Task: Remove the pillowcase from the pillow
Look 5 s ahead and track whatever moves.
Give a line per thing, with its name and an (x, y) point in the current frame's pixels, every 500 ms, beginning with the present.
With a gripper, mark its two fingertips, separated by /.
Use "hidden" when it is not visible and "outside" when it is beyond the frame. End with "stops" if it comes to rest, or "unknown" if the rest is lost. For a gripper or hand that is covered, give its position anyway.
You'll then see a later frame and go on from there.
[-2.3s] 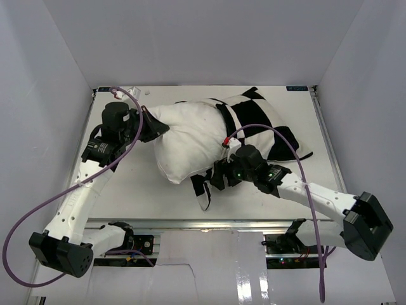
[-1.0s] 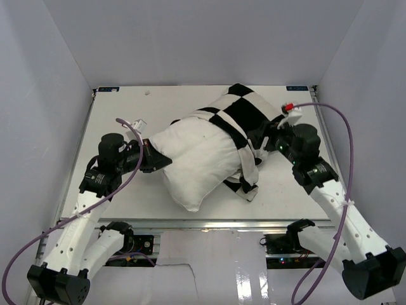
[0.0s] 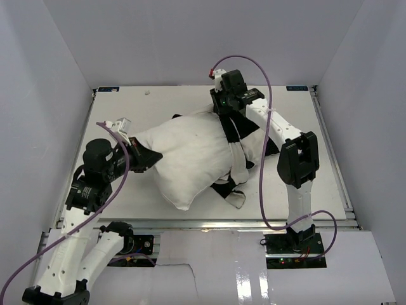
white pillow: (203, 149) (198, 148) (199, 145) (205, 140) (210, 133) (206, 137) (201, 143) (200, 147) (201, 150) (202, 148) (207, 134)
black and white checkered pillowcase: (244, 146) (249, 144) (251, 145) (256, 143) (259, 144) (260, 145) (258, 144) (259, 144) (257, 146) (257, 148) (262, 146)
robot's left gripper: (162, 154)/(162, 154) (150, 152)/(150, 152) (158, 141)/(158, 141) (162, 133)/(162, 133) (163, 117)/(163, 117) (152, 116)/(152, 116) (148, 134)/(149, 134) (150, 142)/(151, 141) (152, 146)/(153, 146) (143, 140)/(144, 140) (133, 123)/(139, 122)
robot's right gripper: (215, 110)/(218, 109) (233, 107)/(242, 106) (232, 147)/(248, 139) (222, 181)/(238, 174) (245, 169)/(245, 169) (269, 167)/(270, 167) (251, 171)/(252, 171) (246, 148)/(262, 143) (220, 126)/(234, 119) (225, 106)/(235, 104) (251, 103)/(261, 104)

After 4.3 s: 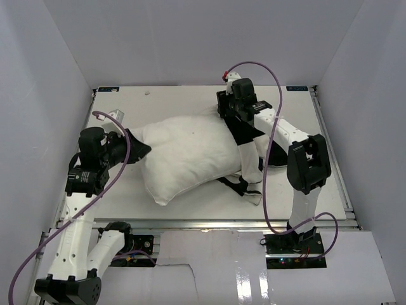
white pillow: (201, 152) (206, 138) (206, 135) (205, 138) (196, 142) (191, 145) (189, 146) (195, 136) (197, 139) (196, 151) (196, 154)
robot's left gripper: (149, 147)/(150, 147) (126, 123)/(128, 122) (150, 126)/(166, 121) (169, 134)/(169, 134) (161, 133)/(161, 133) (158, 137)/(158, 137) (158, 136)/(158, 136) (160, 124)/(160, 124) (157, 115)/(157, 115) (157, 142)/(157, 142) (158, 148)/(158, 148)
robot's right gripper: (219, 110)/(229, 107) (251, 100)/(262, 100) (233, 111)/(242, 109) (225, 115)/(235, 112) (247, 104)/(256, 104) (221, 108)/(239, 104) (224, 182)/(242, 173) (235, 173)/(239, 172) (274, 160)/(274, 160) (273, 142)/(288, 145) (224, 118)/(240, 112)

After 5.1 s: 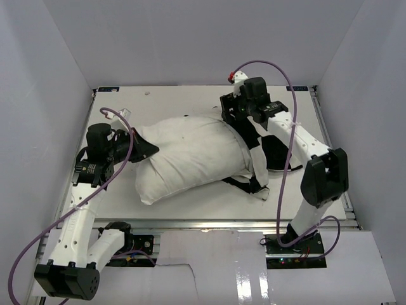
white pillow: (197, 155) (177, 149) (169, 151) (171, 150) (173, 143) (175, 134) (177, 133) (180, 144) (181, 144) (184, 138) (191, 125)
black and white checkered pillowcase: (258, 150) (245, 152) (233, 161) (235, 165) (237, 158) (240, 148) (242, 146) (245, 151) (244, 151) (244, 148) (257, 145)
robot's left gripper: (158, 148)/(158, 148) (145, 129)/(145, 129) (139, 130)/(139, 130) (142, 131)/(142, 131) (145, 127)/(145, 127) (137, 120)/(137, 120) (138, 125)/(138, 125) (142, 130)/(142, 130) (147, 131)/(147, 131) (148, 121)/(148, 121) (146, 88)/(146, 88)
robot's right gripper: (222, 115)/(238, 108) (249, 106)/(249, 106) (237, 106)/(247, 103) (205, 123)/(219, 112) (222, 114)/(222, 114) (247, 108)/(247, 108) (247, 113)/(252, 113) (249, 99)/(268, 98) (231, 171)/(248, 165) (239, 170)/(240, 170) (279, 157)/(279, 157)

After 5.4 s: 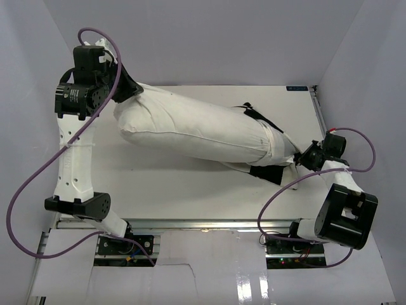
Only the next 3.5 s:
white pillow: (200, 128) (190, 132) (158, 139) (176, 149) (188, 156) (185, 157) (182, 157) (181, 158)
black and white checkered pillowcase: (270, 147) (273, 149) (279, 152) (272, 149) (269, 148) (265, 148) (263, 149) (268, 152)
robot's left gripper: (140, 88)/(140, 88) (124, 94)/(124, 94) (104, 86)/(104, 86) (126, 95)/(126, 95) (138, 111)/(158, 106) (203, 147)/(223, 149) (188, 140)/(208, 140) (176, 123)/(197, 125)
robot's right gripper: (298, 159)/(298, 160) (302, 157)/(303, 157) (323, 153)/(323, 154) (306, 141)/(307, 141) (293, 138)/(293, 138) (283, 148)/(283, 148) (277, 142)/(295, 146) (267, 130)/(285, 128)

